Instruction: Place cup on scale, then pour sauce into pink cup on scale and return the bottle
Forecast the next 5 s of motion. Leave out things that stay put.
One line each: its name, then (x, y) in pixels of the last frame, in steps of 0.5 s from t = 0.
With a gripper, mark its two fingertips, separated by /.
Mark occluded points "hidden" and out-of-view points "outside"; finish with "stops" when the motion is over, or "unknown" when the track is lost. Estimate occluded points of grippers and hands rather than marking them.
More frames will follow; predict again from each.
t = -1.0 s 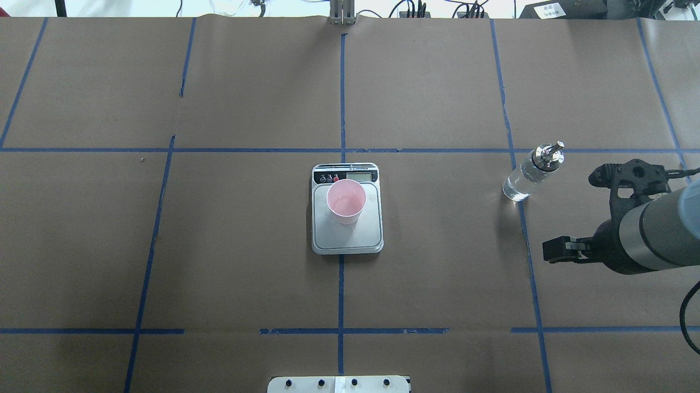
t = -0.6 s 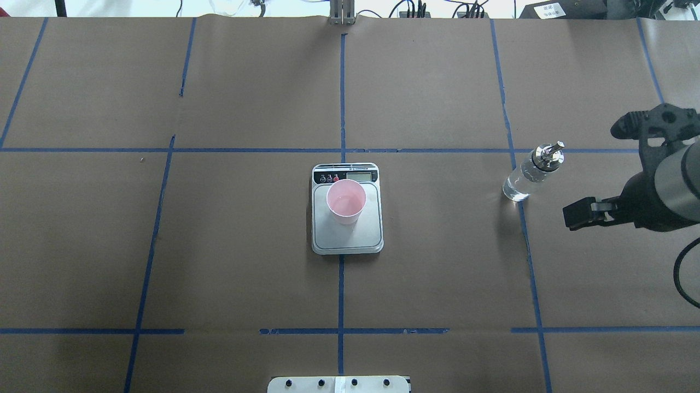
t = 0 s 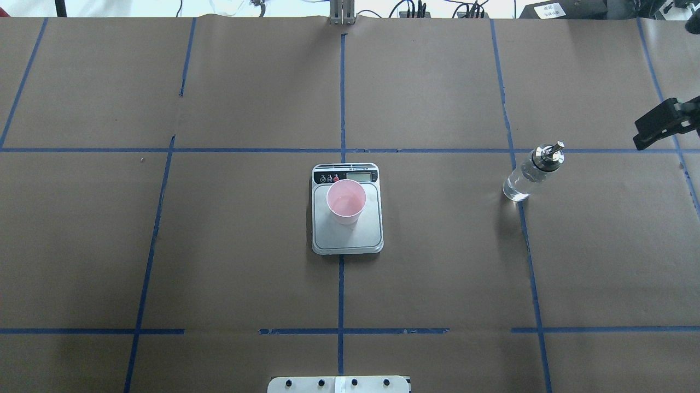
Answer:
robot's right gripper: (640, 145)/(698, 137) outside outside outside outside outside stops

